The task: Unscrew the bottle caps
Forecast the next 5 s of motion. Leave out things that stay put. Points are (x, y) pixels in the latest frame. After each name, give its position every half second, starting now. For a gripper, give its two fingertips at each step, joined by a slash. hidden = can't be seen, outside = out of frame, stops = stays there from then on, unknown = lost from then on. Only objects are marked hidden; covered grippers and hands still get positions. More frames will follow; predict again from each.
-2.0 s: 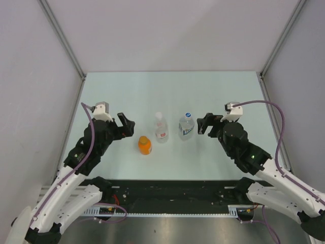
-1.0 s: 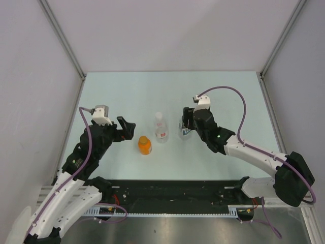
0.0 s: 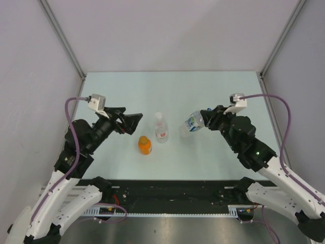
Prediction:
clear water bottle with blue-green label: (193, 123) (187, 127) (183, 133) (180, 138) (177, 143) (178, 142) (180, 138) (179, 132) (178, 125) (177, 123) (178, 122)
blue and white bottle cap: (209, 111) (209, 112) (202, 116) (198, 120) (196, 124) (197, 123) (197, 120) (195, 114) (191, 109) (190, 107) (190, 106)
robot's left gripper: (126, 108)/(142, 113) (171, 112)/(181, 128) (174, 116)/(183, 136) (183, 128)/(187, 148) (186, 135)/(186, 152) (188, 135)/(188, 153) (189, 138)/(189, 148) (183, 128)/(188, 138) (178, 121)/(186, 131) (177, 117)/(186, 127) (177, 118)/(187, 127)
robot's right gripper: (203, 111)/(208, 111) (202, 112)/(205, 112) (195, 117)/(198, 115) (193, 121)/(194, 118) (191, 127)/(191, 122) (191, 126)/(191, 121) (190, 127)/(192, 116) (201, 109)/(210, 101) (202, 105)/(210, 105) (190, 110)/(198, 110) (186, 108)/(195, 107)

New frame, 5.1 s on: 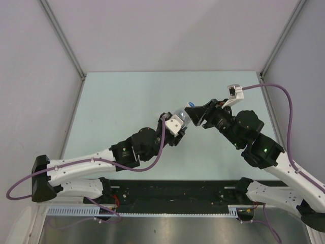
clear water bottle with blue-green label: (178, 122) (178, 122) (177, 126) (176, 140) (176, 155) (176, 161) (178, 156) (180, 132) (177, 122) stops
blue and white bottle cap: (190, 106) (190, 106) (191, 110) (192, 123) (193, 141) (193, 152) (196, 146) (196, 115) (190, 104) stops
robot's left gripper: (177, 118)/(187, 127) (177, 118)/(187, 128) (178, 122)/(187, 132) (185, 137)/(186, 150) (187, 157)/(181, 169) (187, 166)/(177, 177) (191, 160)/(183, 172) (187, 128)/(190, 140) (178, 118)/(187, 128) stops
robot's right gripper: (186, 108)/(195, 107) (188, 106)/(192, 106) (188, 109)/(192, 108) (188, 123)/(190, 118) (191, 145)/(189, 138) (191, 156)/(188, 147) (191, 154)/(186, 131) (197, 123)/(203, 106) (193, 105)/(201, 101) (186, 106)/(195, 104) (188, 105)/(193, 104)

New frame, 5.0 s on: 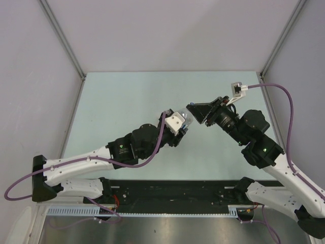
clear water bottle with blue-green label: (179, 121) (179, 121) (179, 122) (180, 132) (181, 155) (183, 165) (182, 165) (187, 144) (183, 127) (179, 118) (179, 118)
blue and white bottle cap: (191, 105) (192, 105) (192, 107) (194, 117) (197, 142) (200, 157) (201, 157) (205, 128) (197, 109) (190, 102) (190, 102)
robot's left gripper: (178, 119)/(187, 129) (178, 119)/(188, 129) (178, 120)/(188, 129) (185, 128)/(191, 140) (192, 159)/(184, 171) (192, 171)/(180, 179) (190, 173)/(178, 179) (200, 148)/(194, 158) (188, 120)/(192, 131) (181, 116)/(190, 126) (177, 116)/(187, 124)
robot's right gripper: (188, 105)/(193, 104) (186, 106)/(194, 105) (189, 105)/(192, 105) (189, 114)/(192, 110) (192, 146)/(191, 138) (196, 163)/(192, 154) (197, 163)/(193, 154) (194, 150)/(191, 126) (194, 121)/(204, 107) (204, 100)/(215, 97) (191, 101)/(201, 100)

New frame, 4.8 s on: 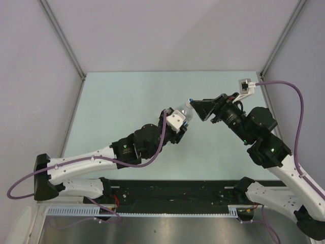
clear water bottle with blue-green label: (178, 117) (180, 118) (180, 118) (180, 118) (182, 125) (180, 143) (181, 158) (182, 163) (183, 160) (185, 156) (184, 142)
blue and white bottle cap: (190, 102) hidden hidden hidden (195, 108) (196, 128) (199, 147) (201, 155) (202, 152) (203, 147) (198, 128)
robot's left gripper: (177, 116)/(188, 125) (178, 117)/(188, 126) (178, 117)/(188, 126) (178, 117)/(188, 126) (183, 121)/(191, 133) (189, 140)/(188, 154) (191, 163)/(182, 174) (192, 168)/(180, 177) (192, 168)/(181, 177) (196, 160)/(187, 171) (197, 143)/(193, 156)
robot's right gripper: (192, 101)/(203, 99) (189, 100)/(198, 99) (188, 101)/(196, 100) (189, 102)/(194, 101) (190, 106)/(192, 104) (190, 126)/(191, 120) (195, 152)/(193, 144) (198, 159)/(195, 151) (198, 157)/(195, 149) (196, 158)/(189, 138) (194, 151)/(191, 127)

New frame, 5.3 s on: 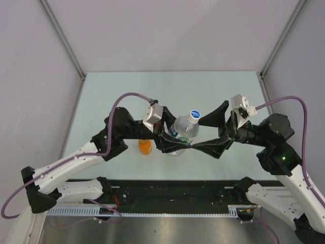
clear water bottle with blue-green label: (182, 133) (177, 116) (181, 121) (181, 122) (182, 123) (183, 123) (183, 138) (183, 154) (179, 161) (171, 144) (159, 127)
blue and white bottle cap: (194, 116) (186, 98) (192, 105) (194, 106) (195, 106) (196, 107) (199, 124) (203, 143) (212, 145) (223, 94) hidden
robot's left gripper: (192, 130)/(191, 145) (179, 112)/(186, 123) (181, 118)/(190, 128) (183, 119)/(191, 129) (183, 119)/(191, 130) (183, 120)/(192, 130) (189, 126)/(194, 138) (194, 156)/(188, 169) (190, 166)/(181, 177) (180, 142)/(179, 156) (165, 123)/(171, 134)
robot's right gripper: (192, 143)/(193, 121) (199, 121)/(207, 106) (194, 105)/(204, 98) (192, 104)/(200, 99) (190, 106)/(196, 102) (191, 106)/(195, 104) (196, 112)/(199, 109) (199, 143)/(199, 137) (206, 151)/(204, 143) (219, 94)/(224, 94) (226, 105)/(231, 106)

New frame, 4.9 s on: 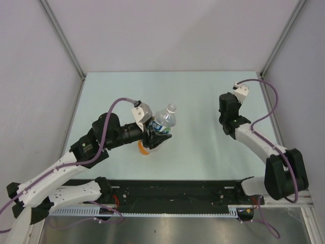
clear water bottle with blue-green label: (159, 126) (156, 131) (156, 132) (156, 132) (157, 132) (167, 131) (179, 134) (184, 137) stops
robot's left gripper: (165, 123)/(171, 135) (161, 126)/(167, 136) (160, 127)/(167, 137) (160, 128)/(167, 138) (161, 128)/(168, 138) (169, 128)/(175, 137) (185, 131)/(188, 142) (192, 136)/(194, 147) (192, 137)/(194, 148) (191, 138)/(193, 148) (188, 134)/(191, 148)
robot's right gripper: (227, 103)/(231, 105) (217, 115)/(221, 117) (206, 117)/(210, 118) (205, 115)/(209, 116) (202, 113)/(211, 117) (211, 86)/(221, 91) (199, 109)/(204, 104) (199, 123)/(202, 115) (196, 121)/(203, 115) (194, 123)/(197, 119) (194, 123)/(197, 120)

